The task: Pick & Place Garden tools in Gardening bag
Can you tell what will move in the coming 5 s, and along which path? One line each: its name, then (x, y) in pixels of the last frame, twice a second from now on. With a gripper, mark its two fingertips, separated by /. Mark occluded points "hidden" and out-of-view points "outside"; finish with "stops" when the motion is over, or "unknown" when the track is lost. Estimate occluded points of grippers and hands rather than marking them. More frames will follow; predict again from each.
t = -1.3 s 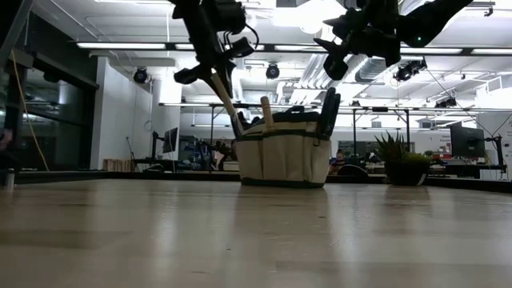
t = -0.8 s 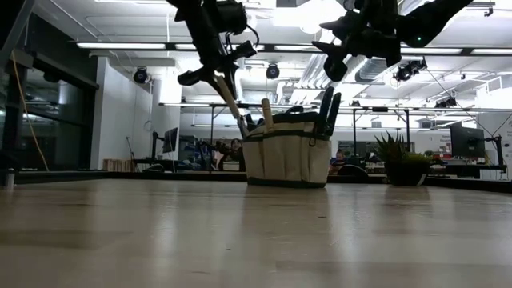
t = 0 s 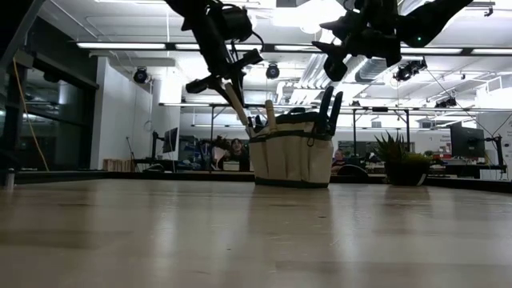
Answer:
wooden-handled garden tool: (244, 121) (251, 118) (255, 117) (256, 117) (256, 117) (257, 138) stops
robot's left gripper: (237, 107)/(242, 105) (249, 102)/(255, 98) (252, 99)/(258, 96) (252, 99)/(258, 96) (253, 99)/(259, 95) (253, 98)/(267, 88) (251, 76)/(264, 68) (249, 70)/(260, 62) (233, 62)/(240, 49) (192, 56)/(193, 38) (167, 54)/(166, 36)
robot's right gripper: (319, 26)/(312, 41) (319, 26)/(312, 41) (319, 26)/(312, 41) (319, 26)/(312, 41) (319, 26)/(312, 41) (319, 26)/(313, 41) (328, 23)/(321, 38) (353, 39)/(349, 53) (360, 25)/(355, 43) (354, 36)/(352, 54) (379, 22)/(372, 42)

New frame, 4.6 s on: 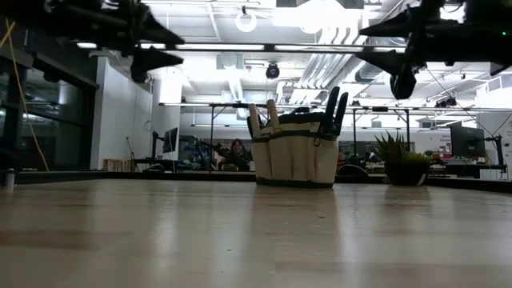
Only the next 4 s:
robot's left gripper: (186, 58)/(187, 40) (163, 57)/(162, 39) (144, 63)/(143, 45) (142, 71)/(143, 53) (145, 83)/(146, 66) (143, 93)/(146, 78) (138, 111)/(142, 95) stops
robot's right gripper: (356, 34)/(354, 53) (383, 22)/(375, 43) (391, 25)/(384, 45) (393, 39)/(387, 57) (393, 40)/(387, 59) (392, 45)/(386, 64) stops

